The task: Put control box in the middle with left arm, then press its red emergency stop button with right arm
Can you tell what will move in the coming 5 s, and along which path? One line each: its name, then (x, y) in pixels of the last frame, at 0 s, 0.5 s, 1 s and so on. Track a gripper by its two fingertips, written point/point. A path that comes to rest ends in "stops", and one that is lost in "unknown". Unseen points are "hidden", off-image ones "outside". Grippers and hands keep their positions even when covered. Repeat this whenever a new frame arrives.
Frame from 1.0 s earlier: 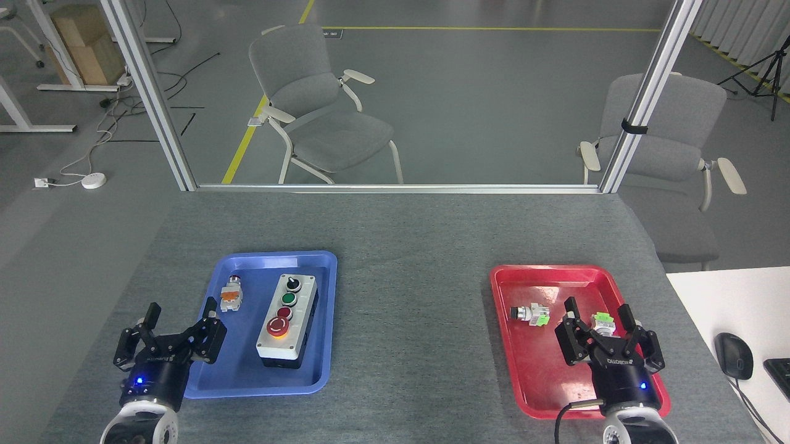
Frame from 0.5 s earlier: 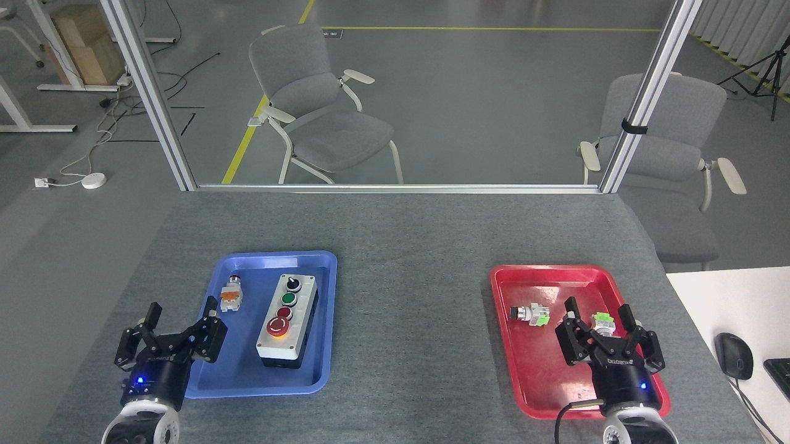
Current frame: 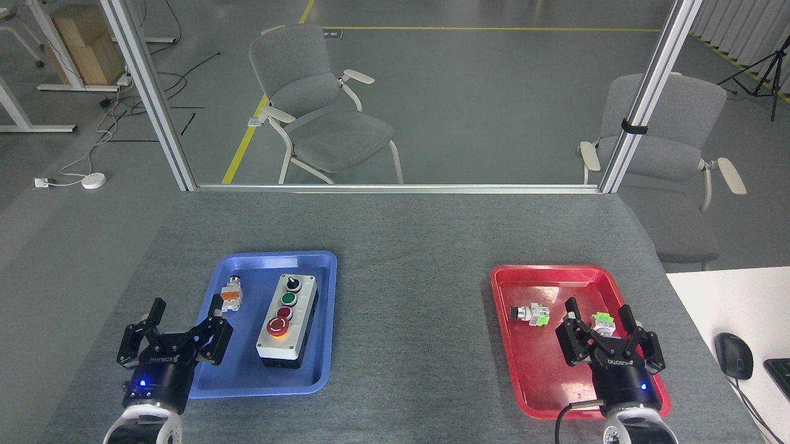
grey control box with buttons: (288, 321) (288, 321) (288, 321) (288, 321) (288, 320) (289, 318) (288, 301) (291, 266) (389, 306) (428, 327) (429, 336)
robot's left gripper: (161, 299)/(213, 295) (217, 338)/(269, 342) (247, 344)/(294, 346) (255, 345)/(301, 346) (262, 337)/(306, 337) (266, 329)/(304, 328) (284, 316)/(284, 316) (288, 277)/(288, 277) (383, 320)/(383, 320) (421, 337)/(421, 337) (400, 343)/(439, 360)
robot's right gripper: (619, 306)/(571, 301) (620, 307)/(571, 301) (620, 307)/(572, 302) (619, 307)/(571, 302) (619, 307)/(571, 302) (620, 308)/(572, 302) (618, 309)/(570, 302) (616, 308)/(569, 301) (617, 304)/(570, 298) (618, 292)/(571, 285) (620, 292)/(574, 284)

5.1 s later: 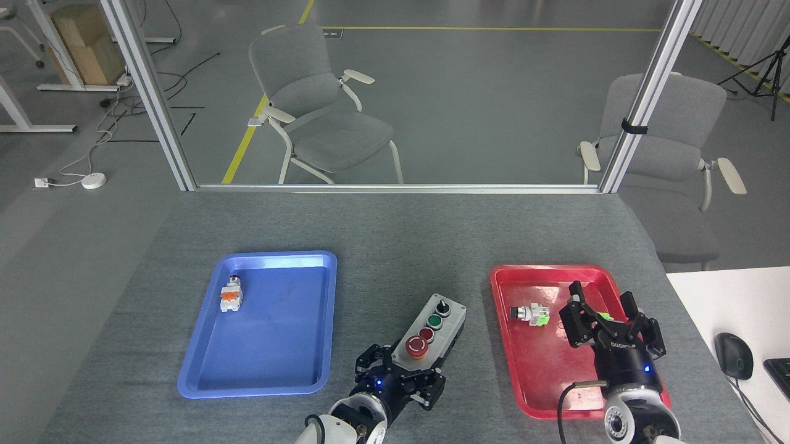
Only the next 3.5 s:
robot's left gripper: (397, 343)/(438, 360) (361, 356)/(404, 371) (250, 340)/(298, 344) (194, 305)/(244, 300) (175, 288)/(226, 279) (172, 296)/(223, 287) (174, 297)/(225, 289) (177, 321)/(228, 311)
robot's right gripper: (621, 293)/(575, 284) (592, 294)/(590, 293) (570, 284)/(570, 284) (431, 273)/(431, 273) (408, 311)/(408, 311) (390, 320)/(390, 320) (397, 335)/(397, 335) (473, 265)/(431, 267)

